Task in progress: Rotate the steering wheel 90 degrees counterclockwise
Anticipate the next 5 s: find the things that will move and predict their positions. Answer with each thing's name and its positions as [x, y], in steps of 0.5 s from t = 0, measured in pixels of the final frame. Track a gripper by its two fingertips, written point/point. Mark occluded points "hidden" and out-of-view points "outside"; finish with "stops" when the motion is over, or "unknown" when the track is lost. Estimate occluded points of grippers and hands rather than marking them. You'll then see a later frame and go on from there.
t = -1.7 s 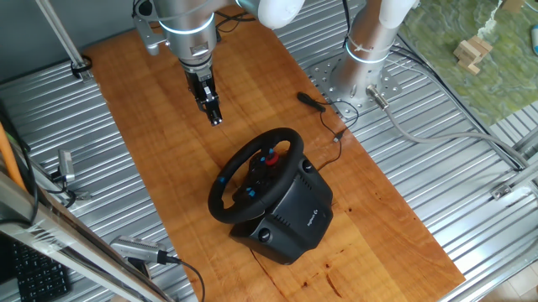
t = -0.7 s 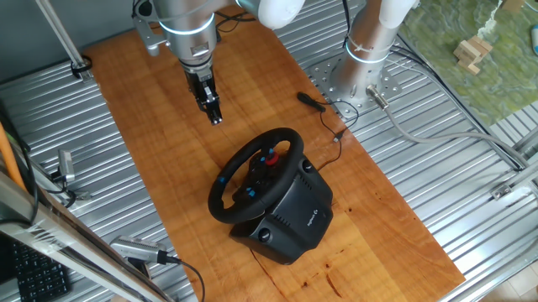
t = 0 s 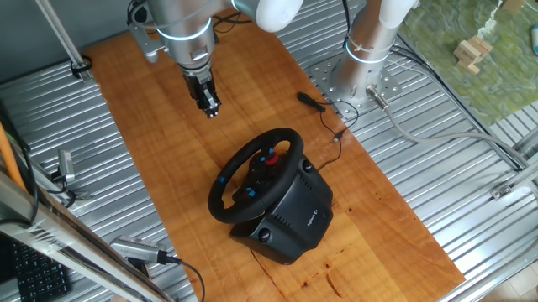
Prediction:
gripper: [211, 116]/[204, 106] [207, 111]/[207, 111] [207, 111]/[207, 111] [207, 111]/[207, 111] [206, 121]/[206, 121] [207, 124]/[207, 124] [210, 129]/[210, 129] [212, 137]/[212, 137] [216, 141]/[216, 141] stops

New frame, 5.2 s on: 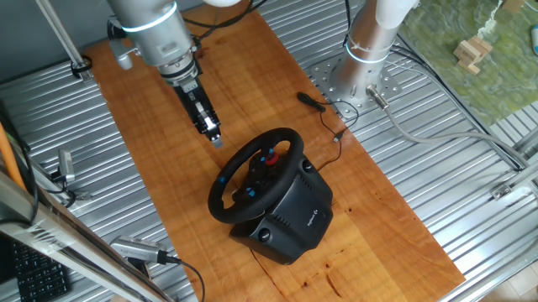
gripper: [218, 144]/[218, 144] [218, 143]/[218, 143] [217, 143]/[217, 143] [218, 143]/[218, 143] [215, 143]/[215, 143] [214, 143]/[214, 143] [221, 148]/[221, 148] [234, 155]/[234, 155] [248, 162]/[248, 162] [261, 170]/[261, 170] [264, 175]/[264, 175]

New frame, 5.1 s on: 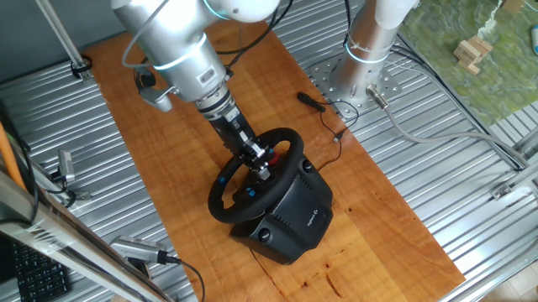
gripper: [265, 174]/[265, 174] [267, 176]/[267, 176] [269, 180]/[269, 180] [271, 181]/[271, 181] [274, 178]/[274, 178] [276, 179]/[276, 179] [278, 178]/[278, 178] [279, 177]/[279, 177] [281, 175]/[281, 175] [283, 173]/[283, 173] [285, 171]/[285, 171]

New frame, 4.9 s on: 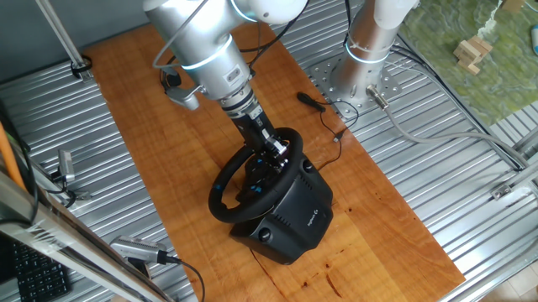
gripper: [284, 171]/[284, 171] [287, 169]/[287, 169] [287, 168]/[287, 168] [288, 166]/[288, 166] [289, 164]/[289, 164] [289, 161]/[289, 161] [289, 160]/[289, 160] [288, 158]/[288, 158] [287, 157]/[287, 157] stops

